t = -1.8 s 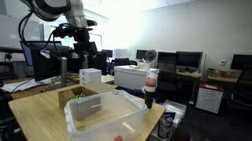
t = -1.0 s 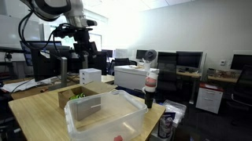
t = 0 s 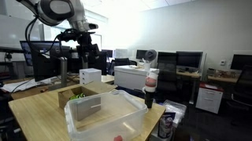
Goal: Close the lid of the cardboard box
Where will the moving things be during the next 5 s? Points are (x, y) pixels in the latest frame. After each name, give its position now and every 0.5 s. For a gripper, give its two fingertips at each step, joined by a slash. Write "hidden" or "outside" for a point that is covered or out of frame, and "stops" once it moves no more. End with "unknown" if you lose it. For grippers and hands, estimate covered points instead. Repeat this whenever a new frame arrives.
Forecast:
gripper: (97, 63)/(87, 63) (102, 64)/(92, 64) (103, 65)/(94, 65) (103, 67)/(94, 66) (102, 70)/(94, 69) (104, 72)/(96, 72) (105, 75)/(101, 74) (105, 78)/(104, 78) (105, 80)/(105, 80) (104, 82)/(104, 82) (103, 83)/(103, 83)

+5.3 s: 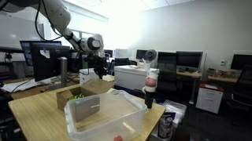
gripper: (101, 80)/(101, 80) (97, 74)/(97, 74) (93, 73)/(93, 73) (86, 76)/(86, 76) (86, 81)/(86, 81) (90, 82)/(90, 82) (92, 81)/(92, 81) (91, 80)/(91, 80) (86, 78)/(86, 78) (81, 81)/(81, 81) (79, 83)/(79, 83)

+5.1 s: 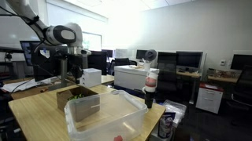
gripper: (78, 84)/(78, 84) (73, 87)/(73, 87) (70, 91)/(70, 91) (71, 92)/(71, 92) (73, 91)/(73, 91) (73, 92)/(73, 92) (73, 92)/(73, 92) stops

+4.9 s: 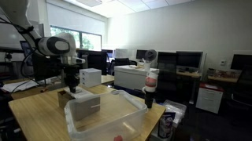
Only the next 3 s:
gripper: (74, 93)/(72, 92) (75, 92)/(71, 91) (77, 89)/(70, 87) (77, 87)/(72, 86) (81, 82)/(76, 82) (85, 76)/(77, 75) (87, 69)/(80, 69)

